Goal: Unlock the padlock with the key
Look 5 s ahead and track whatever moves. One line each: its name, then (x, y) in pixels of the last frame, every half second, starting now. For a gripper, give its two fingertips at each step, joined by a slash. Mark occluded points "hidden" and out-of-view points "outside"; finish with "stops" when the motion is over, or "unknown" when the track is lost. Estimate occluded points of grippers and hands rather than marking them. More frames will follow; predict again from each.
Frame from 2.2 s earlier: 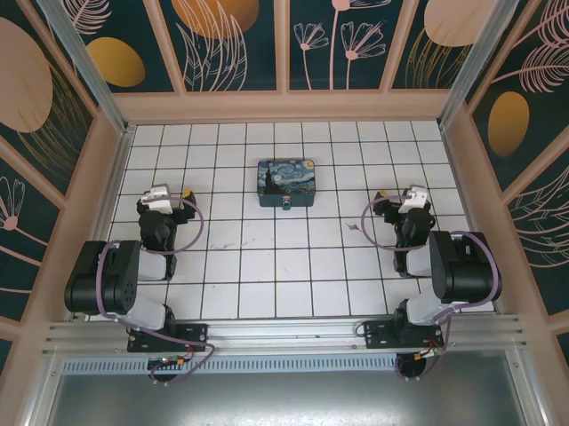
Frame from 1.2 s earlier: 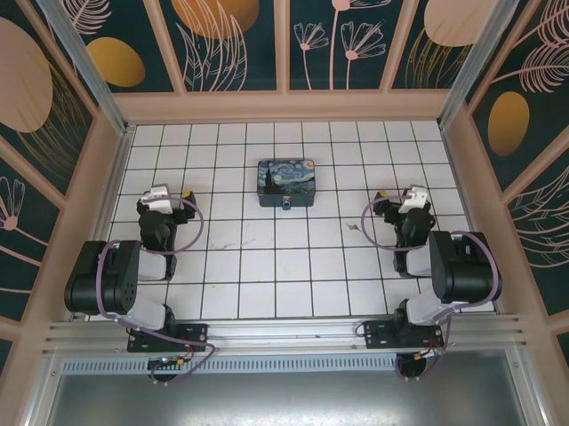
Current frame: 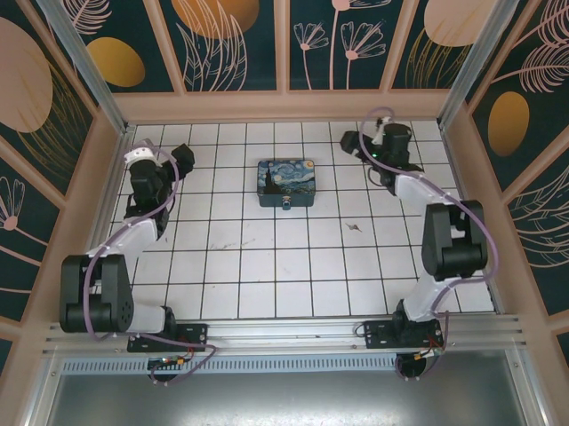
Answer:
Starry Night tin box: (286, 183) (286, 183) (282, 187) (272, 200) (269, 207) stops
small blue padlock: (286, 205) (286, 205) (283, 208) (272, 224) (268, 231) stops
robot's left gripper: (158, 161)/(183, 147) (221, 164)/(242, 153) (247, 169)/(266, 160) (241, 195)/(260, 185) (229, 172)/(251, 163) (230, 178)/(251, 169) (229, 184)/(250, 175) (231, 188)/(252, 179) stops
robot's right gripper: (346, 137)/(367, 147) (311, 155)/(328, 165) (295, 162)/(307, 170) (284, 186)/(298, 192) (324, 179)/(343, 186) (339, 207)/(356, 211) (338, 221)/(353, 225) (339, 220)/(358, 224) (343, 226)/(356, 226) (347, 228)/(357, 228) (349, 224)/(349, 224)

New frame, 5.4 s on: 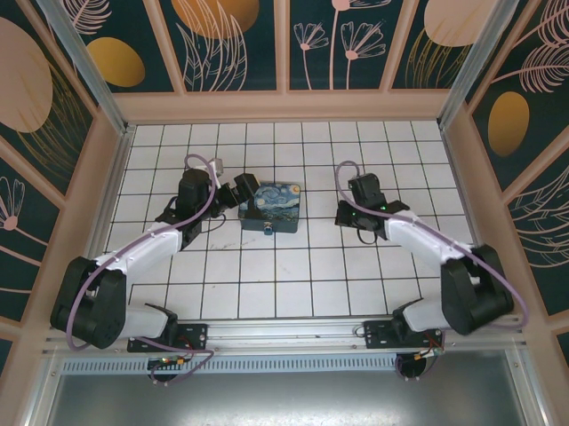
robot's left gripper: (238, 191)/(257, 181) (244, 198)/(257, 184) (243, 202)/(255, 187) stops
robot's right gripper: (343, 214)/(343, 214) (329, 215)/(329, 215) (303, 257)/(303, 257) (290, 257)/(308, 256) (284, 258)/(296, 256) (288, 263)/(299, 262) (284, 262)/(295, 260) (273, 255)/(285, 252) (298, 254)/(311, 248) (297, 261)/(308, 252) (294, 258)/(298, 254)

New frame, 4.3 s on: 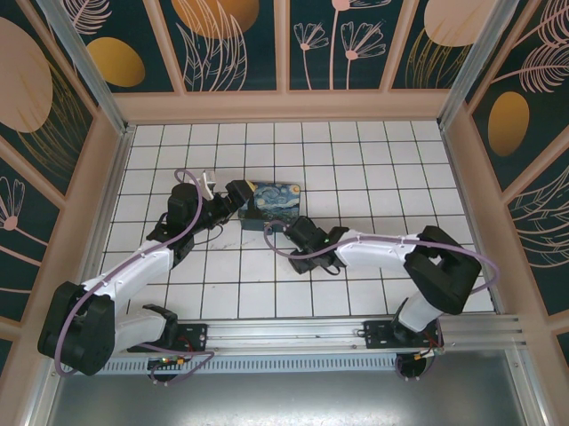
small silver key: hidden hidden hidden hidden (291, 203) (290, 201) (288, 198) (286, 194) (282, 194) (279, 194) (276, 194)
robot's left gripper: (240, 202)/(253, 188) (240, 202)/(253, 188) (240, 202)/(253, 188) (240, 204)/(253, 190) (247, 205)/(251, 188) (254, 194)/(252, 181) (270, 203)/(270, 191) (276, 202)/(275, 192) stops
robot's right gripper: (298, 261)/(309, 252) (293, 259)/(303, 251) (294, 257)/(294, 257) (295, 245)/(295, 245) (295, 213)/(295, 213) (297, 195)/(297, 195) (298, 191)/(298, 191) (292, 193)/(292, 193) (287, 190)/(287, 190) (282, 189)/(282, 189) (280, 191)/(280, 191)

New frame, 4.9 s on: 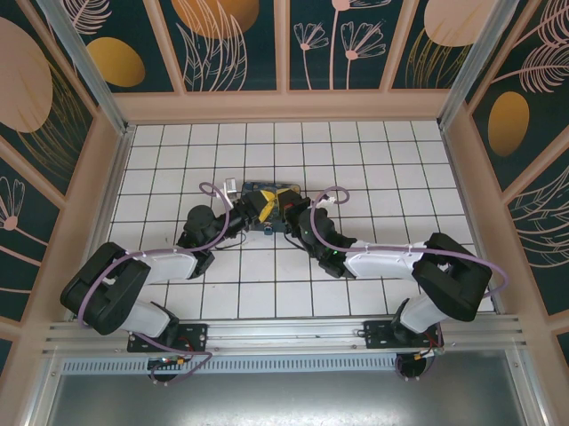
small silver key: (276, 194) (276, 194) (275, 195) (290, 194) (302, 199) (305, 210) (306, 211) (306, 209) (305, 206) (293, 206) (279, 203)
robot's left gripper: (273, 202)/(273, 196) (272, 202)/(273, 197) (272, 201)/(272, 199) (279, 202)/(279, 202) (298, 200)/(298, 200) (302, 208)/(302, 208) (303, 210)/(304, 210) (302, 209)/(303, 209) (299, 200)/(305, 202) (273, 201)/(279, 195) (265, 199)/(269, 191)
robot's right gripper: (280, 191)/(280, 191) (280, 191)/(280, 191) (280, 192)/(280, 192) (307, 196)/(308, 207) (345, 191)/(350, 195) (315, 204)/(319, 205) (308, 207)/(311, 207) (306, 205)/(306, 205) (308, 203)/(308, 203) (301, 205)/(301, 205) (283, 201)/(283, 201)

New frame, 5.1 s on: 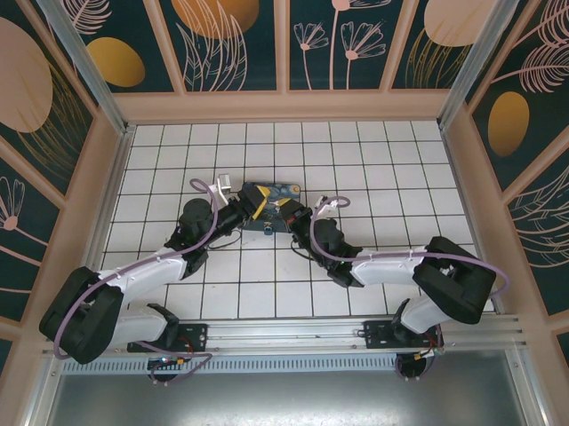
small silver key: (276, 202) (274, 201) (271, 201) (270, 201) (269, 201) (267, 201) (267, 198) (274, 193) (284, 193) stops
robot's left gripper: (265, 199)/(268, 191) (264, 201)/(267, 194) (265, 200)/(267, 195) (264, 201)/(267, 193) (262, 201)/(266, 193) (262, 199)/(264, 194) (263, 196)/(263, 196) (272, 186)/(272, 186) (283, 193)/(283, 193) stops
robot's right gripper: (282, 201)/(282, 201) (282, 199)/(282, 199) (277, 198)/(277, 198) (275, 199)/(275, 199) (277, 196)/(277, 196) (272, 199)/(272, 200) (272, 199)/(272, 199) (286, 193)/(288, 200) (294, 194)/(298, 196) (285, 198)/(288, 199) (284, 199)/(286, 200)

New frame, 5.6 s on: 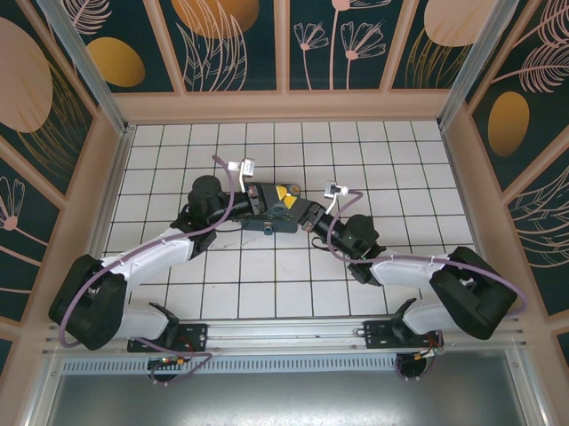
small blue padlock: (268, 231) (268, 231) (268, 231) (268, 231) (268, 231) (268, 231) hidden hidden hidden hidden (279, 225)
robot's left gripper: (285, 191)/(285, 191) (285, 191)/(285, 191) (269, 193)/(278, 190) (249, 223)/(264, 221) (251, 234)/(264, 234) (254, 232)/(267, 234) (261, 233)/(273, 235) (267, 228)/(279, 231) (267, 226)/(280, 228) (275, 226)/(285, 228) (276, 228)/(286, 229)

